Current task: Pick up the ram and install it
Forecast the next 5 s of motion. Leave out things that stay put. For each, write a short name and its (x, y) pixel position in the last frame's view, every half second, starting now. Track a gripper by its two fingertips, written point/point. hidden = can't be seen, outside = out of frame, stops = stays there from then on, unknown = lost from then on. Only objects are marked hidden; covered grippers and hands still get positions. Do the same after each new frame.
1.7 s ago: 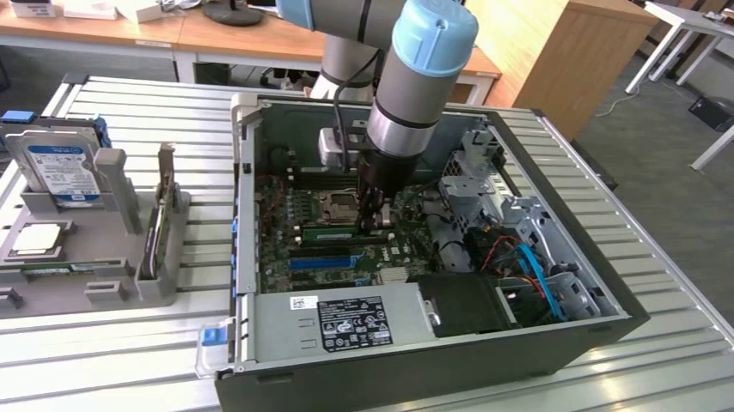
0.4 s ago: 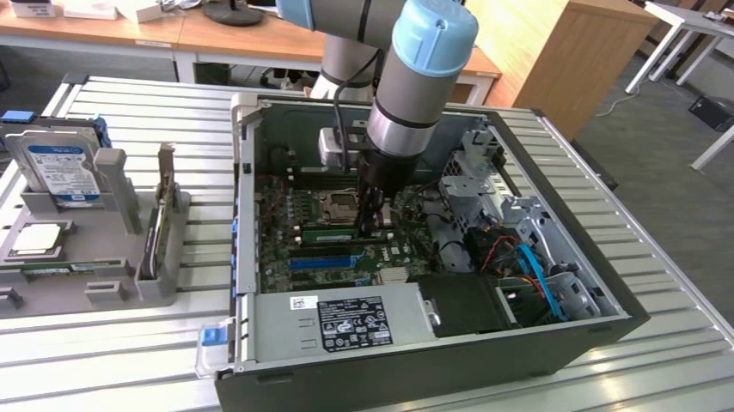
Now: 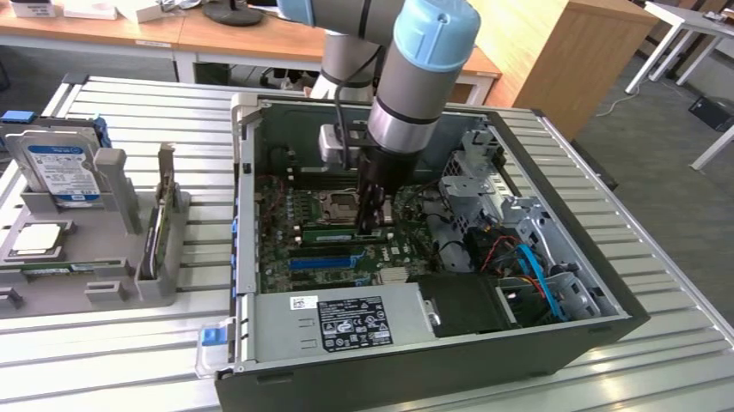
black robot gripper: (365, 235)/(365, 224) (366, 230)/(366, 219) (367, 226)/(367, 215) (368, 222)/(368, 212) stops

